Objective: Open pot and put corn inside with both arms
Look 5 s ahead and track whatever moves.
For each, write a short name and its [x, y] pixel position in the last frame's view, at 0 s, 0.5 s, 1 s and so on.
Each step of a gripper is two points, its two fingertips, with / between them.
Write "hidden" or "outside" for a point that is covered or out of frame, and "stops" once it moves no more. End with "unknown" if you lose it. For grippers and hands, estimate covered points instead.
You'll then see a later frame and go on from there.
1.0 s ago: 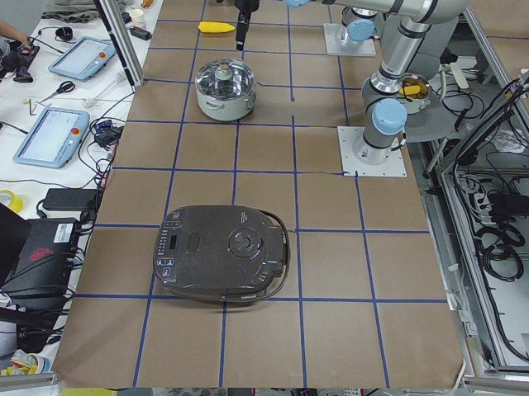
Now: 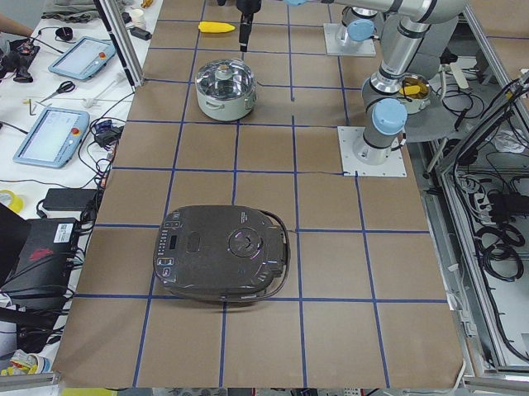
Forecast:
glass pot lid: [225, 78] [225, 78] [225, 78] [225, 78] [225, 78] [225, 78] [225, 78] [225, 78] [225, 78] [221, 74] [222, 96]
right gripper: [243, 52]/[243, 46] [244, 55]/[244, 48] [241, 55]/[241, 49] [238, 55]/[238, 49] [233, 61]/[233, 54] [227, 67]/[227, 61] [221, 74]/[222, 67] [221, 75]/[222, 69] [222, 75]/[222, 70] [219, 71]/[220, 66] [220, 93]/[220, 88]

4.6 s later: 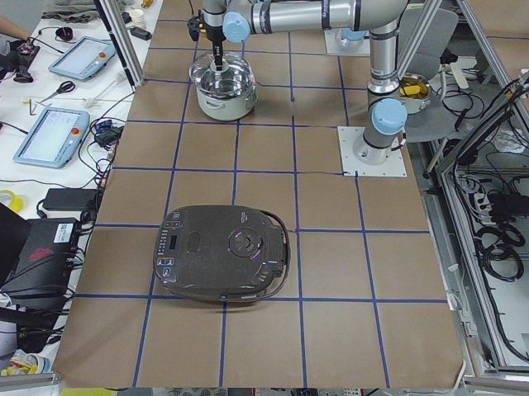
glass pot lid: [220, 73] [223, 104] [226, 136] [229, 164] [228, 167] [228, 169] stops
left gripper: outside outside outside [213, 34]/[214, 27] [210, 36]/[211, 29] [208, 39]/[209, 32] [207, 44]/[208, 37] [212, 61]/[212, 55] [217, 78]/[217, 72] outside outside
right gripper: [218, 69]/[219, 64] [220, 102]/[221, 97] [222, 134]/[222, 129] [224, 163]/[224, 158] [224, 165]/[224, 160] [224, 167]/[224, 162] [224, 169]/[224, 164] [225, 168]/[224, 162] [225, 168]/[225, 160] [232, 140]/[231, 132] [242, 95]/[241, 88]

